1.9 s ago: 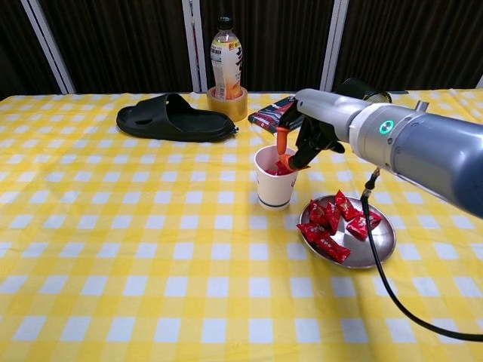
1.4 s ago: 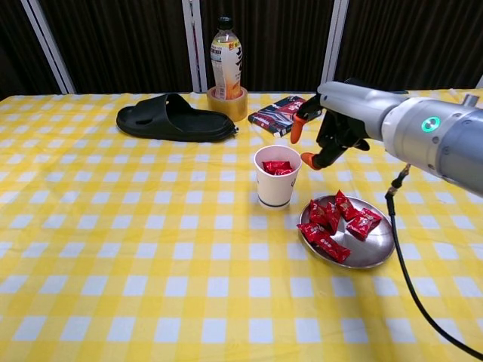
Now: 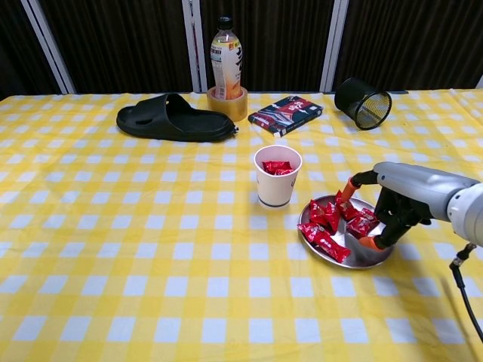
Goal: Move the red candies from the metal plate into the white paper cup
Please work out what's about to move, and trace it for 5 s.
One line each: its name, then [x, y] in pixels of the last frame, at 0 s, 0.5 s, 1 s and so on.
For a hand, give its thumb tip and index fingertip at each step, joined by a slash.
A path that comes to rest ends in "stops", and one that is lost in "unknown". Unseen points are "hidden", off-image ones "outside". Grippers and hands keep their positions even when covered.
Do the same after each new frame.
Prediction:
red wrapped candy: [331, 216] [331, 216] [331, 217] [334, 227] [336, 232] [336, 232] [340, 235] [343, 227] [338, 189] [309, 149] [288, 162]
red wrapped candy: [363, 224] [362, 224] [362, 224] [362, 225] [362, 225] [362, 225] [365, 228] [371, 232] stops
red wrapped candy: [333, 248] [333, 248] [332, 248] [337, 251] [341, 254] stops
red wrapped candy: [318, 213] [318, 213] [317, 213] [317, 214] [318, 215] [318, 215] [320, 216] [326, 219] stops
red wrapped candy: [346, 206] [346, 206] [346, 206] [346, 207] [346, 207] [346, 207] [348, 209] [354, 214] stops
robot hand with orange fingertips: [359, 241]/[343, 201] [360, 250]/[346, 216] [353, 250]/[337, 211] [350, 253]/[336, 217] [349, 250]/[337, 219] [347, 245]/[337, 216] [345, 247]/[340, 229] [348, 233]/[347, 224] [344, 194]/[343, 186] [315, 154]/[315, 146] [297, 161]/[293, 153]

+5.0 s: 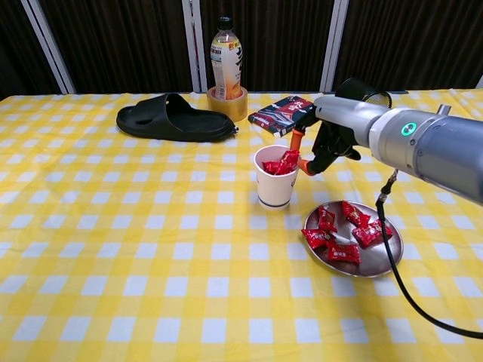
red wrapped candy: [288, 162] [278, 161] stops
red wrapped candy: [372, 233] [372, 233] [372, 233] [372, 233] [372, 234] [371, 238] [362, 201] [332, 154] [301, 155] [290, 162] [290, 163]
robot hand with orange fingertips: [297, 161]/[293, 153] [306, 158]/[300, 146] [351, 203]/[340, 180] [374, 235]/[361, 210] [381, 246]/[373, 225] [375, 249]/[372, 232] [364, 209]/[365, 195] [335, 163]/[336, 149] [303, 161]/[303, 148] [302, 164]/[296, 148] [328, 183]/[319, 162]

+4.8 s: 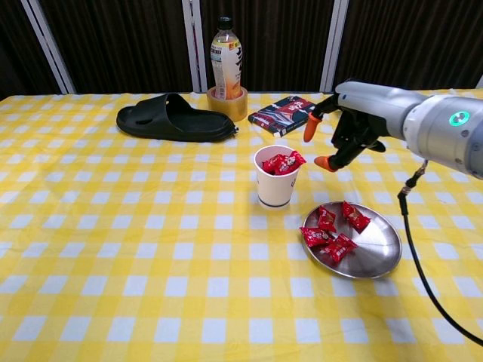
red wrapped candy: [340, 247] [340, 247] [340, 247] [340, 247] [340, 247] [343, 250] [343, 248] [343, 221] [315, 151] [295, 145] [291, 154]
robot hand with orange fingertips: [315, 160]/[306, 141] [349, 218]/[337, 193] [341, 256]/[329, 225] [337, 263]/[326, 235] [343, 264]/[333, 236] [340, 263]/[337, 241] [341, 256]/[341, 241] [342, 226]/[344, 215] [315, 156]/[316, 146] [295, 149]/[297, 140] [292, 160]/[290, 148]

